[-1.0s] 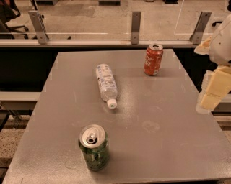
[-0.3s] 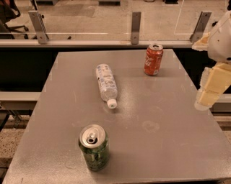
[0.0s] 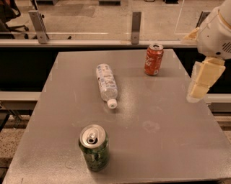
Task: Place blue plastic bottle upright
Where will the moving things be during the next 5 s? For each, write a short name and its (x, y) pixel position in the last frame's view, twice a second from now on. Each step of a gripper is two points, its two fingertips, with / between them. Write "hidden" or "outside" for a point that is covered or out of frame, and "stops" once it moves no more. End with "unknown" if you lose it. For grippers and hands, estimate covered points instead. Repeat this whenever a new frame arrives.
clear plastic water bottle: (107, 85) (107, 85) (107, 85) (107, 85) (107, 85) (107, 85) (107, 85) (107, 85) (107, 85) (108, 84) (108, 79)
robot gripper with yellow fingers: (182, 41)/(191, 100) (159, 36)/(176, 93) (133, 36)/(163, 88) (112, 41)/(153, 88) (98, 52)/(147, 89) (89, 64)/(143, 88) (84, 73)/(138, 88) (83, 82)/(134, 89) (88, 89)/(127, 91) (97, 91)/(120, 91) (96, 85)/(118, 89)

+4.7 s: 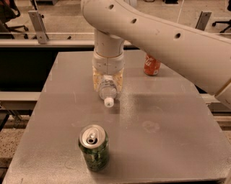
clear plastic water bottle: (108, 83) (108, 77) (108, 71) (107, 65) (105, 63) (105, 67) (105, 68) (105, 66) (106, 64) (107, 65) (106, 68)
robot gripper with yellow fingers: (97, 91)/(119, 91) (95, 82)/(118, 88) (94, 70)/(115, 80) (94, 58)/(110, 72) (95, 53)/(104, 69) (97, 55)/(101, 72) (100, 55)/(100, 71) (103, 52)/(100, 67) (106, 50)/(101, 64) (108, 51)/(103, 64) (107, 53)/(102, 67)

